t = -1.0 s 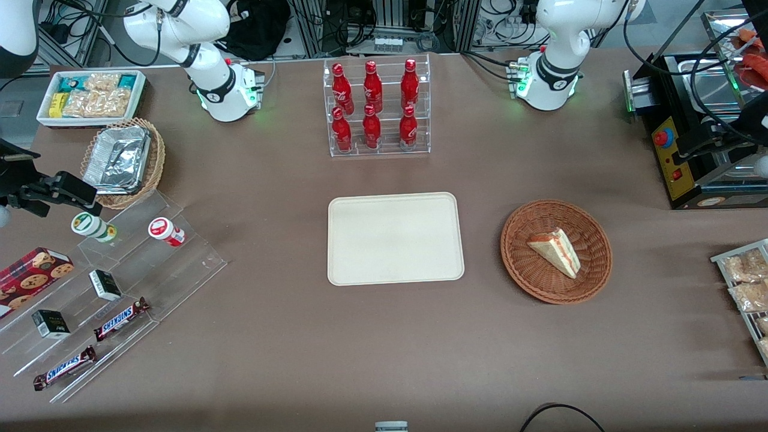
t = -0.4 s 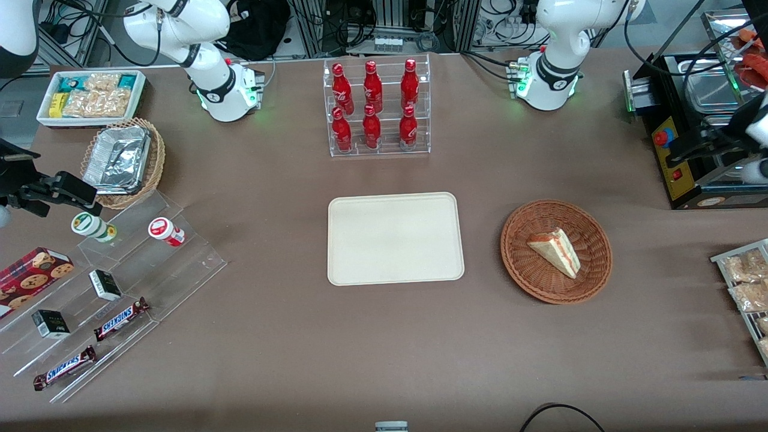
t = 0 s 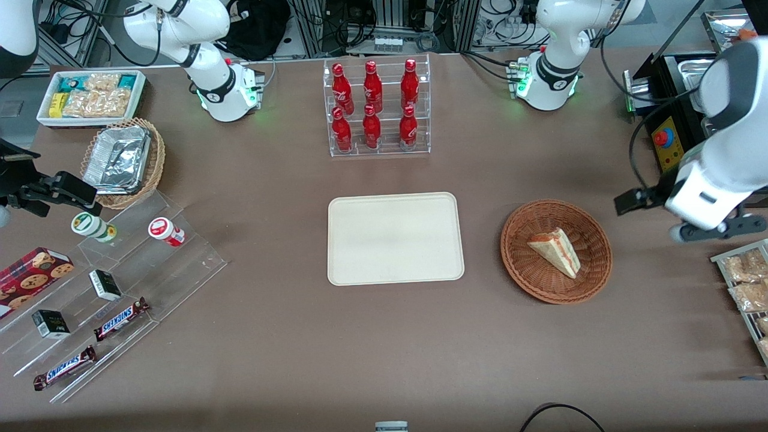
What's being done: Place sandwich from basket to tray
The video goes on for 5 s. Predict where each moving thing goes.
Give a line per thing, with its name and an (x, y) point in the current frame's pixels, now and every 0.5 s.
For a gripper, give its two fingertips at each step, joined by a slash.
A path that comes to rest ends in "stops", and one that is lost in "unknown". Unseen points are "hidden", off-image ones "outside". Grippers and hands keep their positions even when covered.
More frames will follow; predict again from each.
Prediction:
triangular sandwich: (556, 252) (556, 252) (556, 252) (556, 252) (556, 252) (558, 252) (556, 252) (505, 243) (454, 233) (411, 229) (392, 228)
gripper: (619, 212)/(663, 205) (589, 244)/(619, 223) (571, 251)/(595, 227) (555, 257)/(576, 233) (547, 256)/(566, 233) (548, 253)/(557, 241) (565, 244)/(569, 239) (516, 225)/(523, 221) (448, 211)/(453, 210) (406, 214)/(411, 213) (391, 214)/(395, 214)

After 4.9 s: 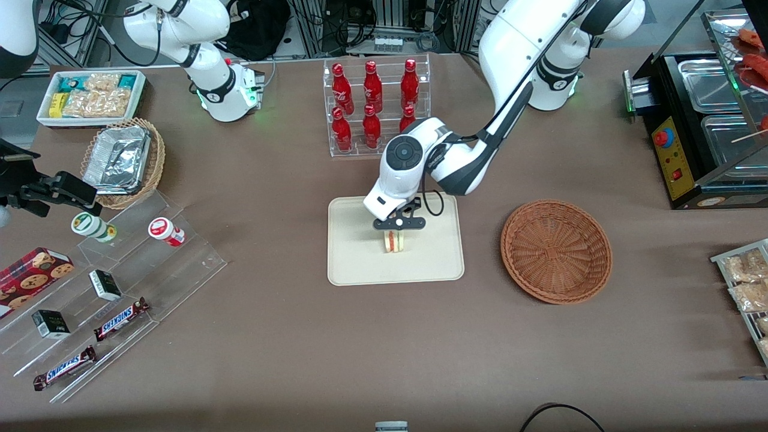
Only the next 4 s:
gripper: (391, 215)/(396, 214) (386, 216)/(400, 216) (382, 217)/(416, 214) (451, 199)/(490, 187) (560, 160)/(606, 148) (638, 134)/(689, 128) (645, 132)/(697, 128) (643, 149)/(695, 147) (649, 165)/(701, 163)

